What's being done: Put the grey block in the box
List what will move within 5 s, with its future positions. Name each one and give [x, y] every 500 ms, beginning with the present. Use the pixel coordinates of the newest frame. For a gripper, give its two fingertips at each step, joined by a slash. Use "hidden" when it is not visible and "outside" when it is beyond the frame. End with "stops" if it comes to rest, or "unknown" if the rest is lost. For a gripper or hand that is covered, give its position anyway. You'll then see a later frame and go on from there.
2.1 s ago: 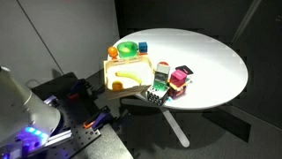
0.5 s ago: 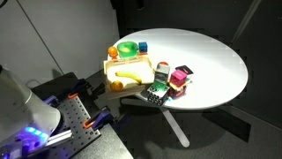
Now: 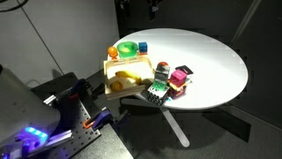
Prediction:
gripper: [151, 21]/[129, 18] [164, 30]/[142, 26] [166, 30]/[144, 27] [166, 43]/[145, 38] [169, 59]/[149, 51] [171, 70]/[151, 62] [173, 72]/[154, 64] [174, 74]/[154, 67] [172, 75]/[152, 69] [167, 77]/[156, 74] [166, 76]/[156, 73]

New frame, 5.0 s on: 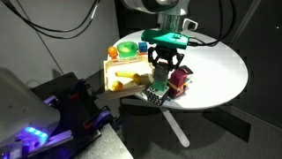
grey block: [161, 72] [152, 67] [142, 62] [138, 60] [140, 60] [144, 65] [147, 72] stops
gripper: [166, 76]/[156, 73] [158, 70]/[149, 68] [147, 66]/[139, 64] [142, 64]/[135, 62] [145, 62]/[138, 60] [147, 64]/[140, 63] [150, 65]/[138, 62] [154, 62]/[140, 59] [152, 61]/[139, 57] [144, 62]/[130, 57] [138, 60]/[122, 54]

